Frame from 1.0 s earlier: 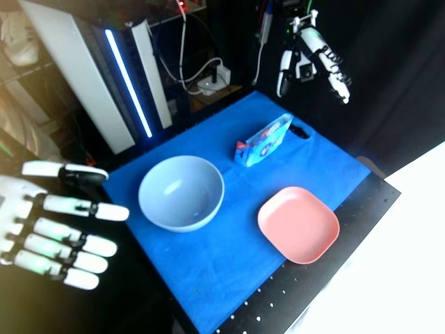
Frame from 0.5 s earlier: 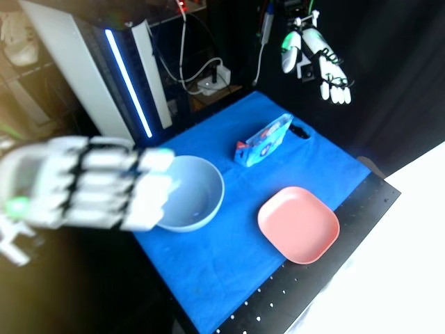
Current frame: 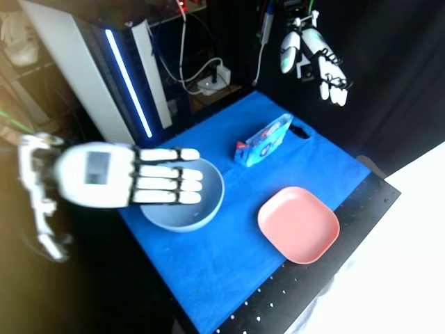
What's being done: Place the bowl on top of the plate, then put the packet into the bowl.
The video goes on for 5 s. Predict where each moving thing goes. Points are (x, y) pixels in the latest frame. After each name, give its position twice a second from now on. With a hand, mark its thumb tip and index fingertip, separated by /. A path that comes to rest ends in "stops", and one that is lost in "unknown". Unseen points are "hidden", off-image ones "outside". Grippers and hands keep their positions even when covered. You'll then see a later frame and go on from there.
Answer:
light blue bowl: (181, 193) (193, 195) (197, 190) (194, 199) (205, 204) (240, 203) (275, 202) (292, 209) (313, 212) (313, 200) (313, 204)
pink square plate: (298, 225) (298, 225) (298, 225) (298, 225) (298, 225) (298, 225) (298, 225) (298, 225) (300, 224) (305, 220) (306, 219)
left robot hand: (154, 166)/(199, 154) (167, 190)/(198, 178) (168, 188)/(194, 178) (171, 187)/(197, 179) (188, 188)/(212, 180) (222, 189)/(244, 181) (257, 191)/(276, 182) (270, 197)/(291, 187) (278, 195)/(307, 183) (276, 185)/(311, 175) (269, 177)/(321, 178)
right robot hand: (285, 72)/(325, 99) (284, 71)/(325, 97) (283, 72)/(325, 96) (283, 72)/(324, 96) (284, 73)/(323, 97) (284, 74)/(323, 99) (284, 76)/(323, 101) (283, 77)/(321, 104) (282, 78)/(321, 104) (283, 78)/(321, 104) (279, 81)/(321, 104)

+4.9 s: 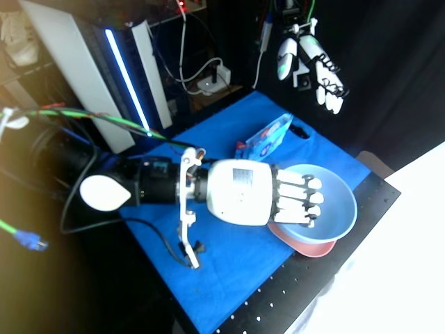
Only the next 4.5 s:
blue plastic packet: (264, 141) (264, 141) (264, 141) (268, 142) (286, 113) (307, 134) (323, 183) (323, 195) (323, 207) (323, 214)
left robot hand: (273, 184)/(320, 184) (256, 147)/(325, 154) (235, 140)/(305, 147) (220, 144)/(285, 154) (207, 149)/(264, 163) (204, 155)/(257, 168) (200, 162)/(248, 174) (165, 162)/(193, 186) (131, 163)/(138, 198) (110, 163)/(106, 205)
right robot hand: (281, 79)/(321, 104) (273, 90)/(324, 103) (261, 113)/(297, 129) (268, 128)/(285, 147) (291, 93)/(301, 116) (310, 113)/(324, 138) (319, 157)/(343, 182) (298, 125)/(345, 148) (277, 94)/(347, 114) (265, 75)/(348, 93)

